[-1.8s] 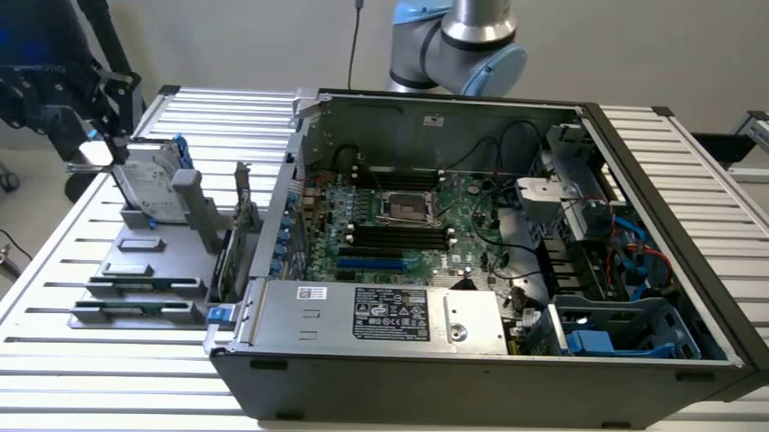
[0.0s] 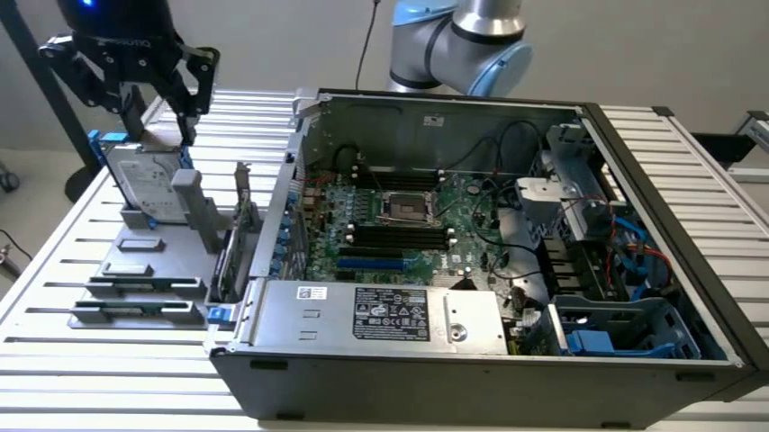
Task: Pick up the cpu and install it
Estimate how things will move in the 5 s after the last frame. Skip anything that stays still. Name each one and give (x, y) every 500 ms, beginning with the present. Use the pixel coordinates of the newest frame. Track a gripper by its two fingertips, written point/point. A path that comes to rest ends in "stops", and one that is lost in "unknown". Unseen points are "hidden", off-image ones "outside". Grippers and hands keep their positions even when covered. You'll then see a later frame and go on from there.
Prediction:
silver cpu: (161, 140) (183, 138) (206, 136) (228, 134) (250, 133) (272, 133) (295, 132) (317, 133) (338, 133) (359, 134) (375, 136)
gripper: (187, 141)/(142, 139) (209, 140)/(164, 137) (230, 138)/(186, 136) (252, 137)/(208, 134) (273, 136)/(229, 133) (294, 136)/(251, 133) (316, 136)/(273, 134) (337, 137)/(294, 135) (358, 138)/(317, 136) (378, 139)/(339, 137) (394, 140)/(357, 138)

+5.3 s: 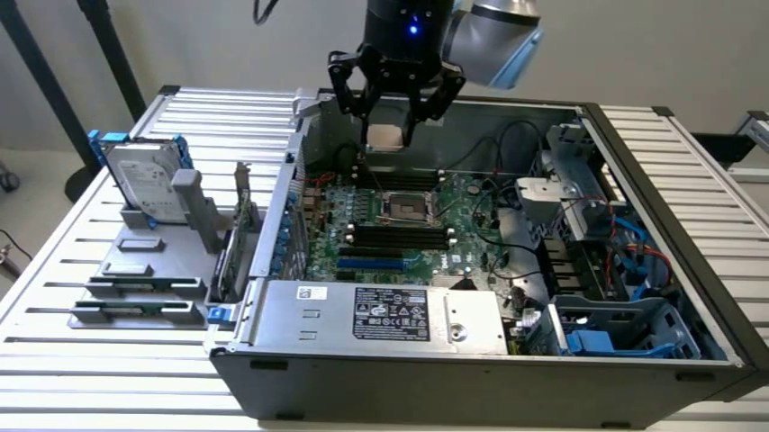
silver cpu: (384, 138) (397, 142) (404, 145) (409, 148) (413, 152) (415, 156) stops
gripper: (402, 142)/(365, 140) (413, 146)/(377, 144) (421, 149)/(386, 147) (425, 151)/(391, 149) (428, 156)/(395, 153) (430, 160)/(397, 157) stops

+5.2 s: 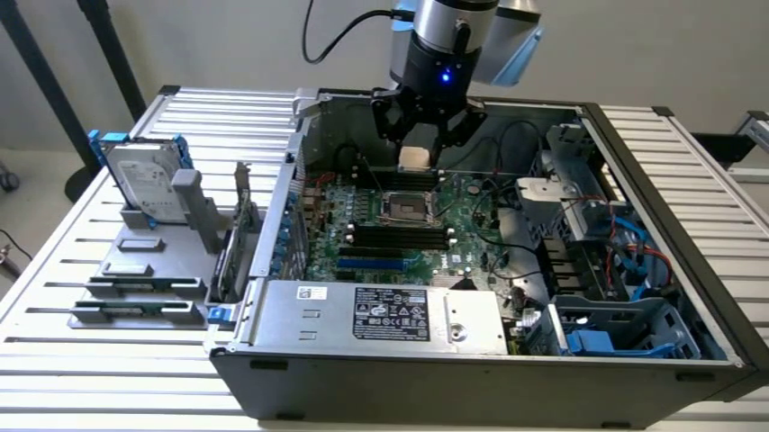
silver cpu: (415, 158) (414, 160) (413, 161) (413, 164) (414, 167) (415, 169) (415, 171) (415, 174) (415, 176) stops
gripper: (429, 163)/(397, 160) (428, 164)/(396, 160) (429, 166)/(397, 161) (429, 169)/(398, 162) (430, 172)/(399, 163) (430, 175)/(400, 165) (430, 179)/(402, 167) (430, 182)/(403, 169) (430, 186)/(404, 171) (429, 189)/(406, 173) (429, 192)/(407, 174)

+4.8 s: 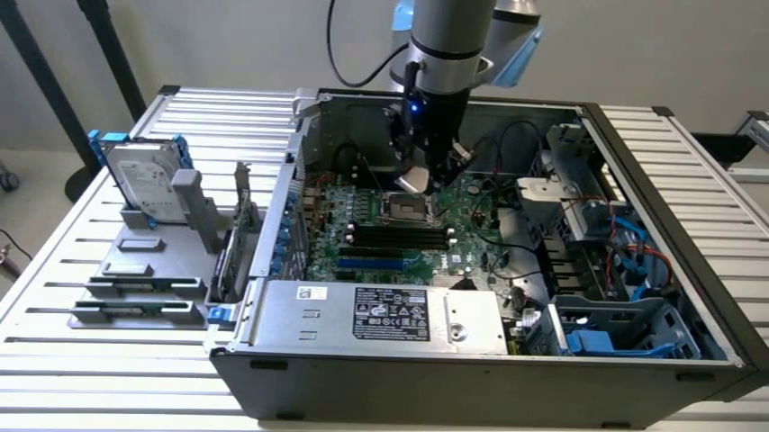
gripper: (429, 191)/(406, 174) (428, 194)/(407, 175) (427, 196)/(408, 176) (425, 198)/(408, 177) (424, 199)/(409, 178) (422, 201)/(409, 179) (421, 202)/(410, 180) (419, 203)/(410, 180) stops

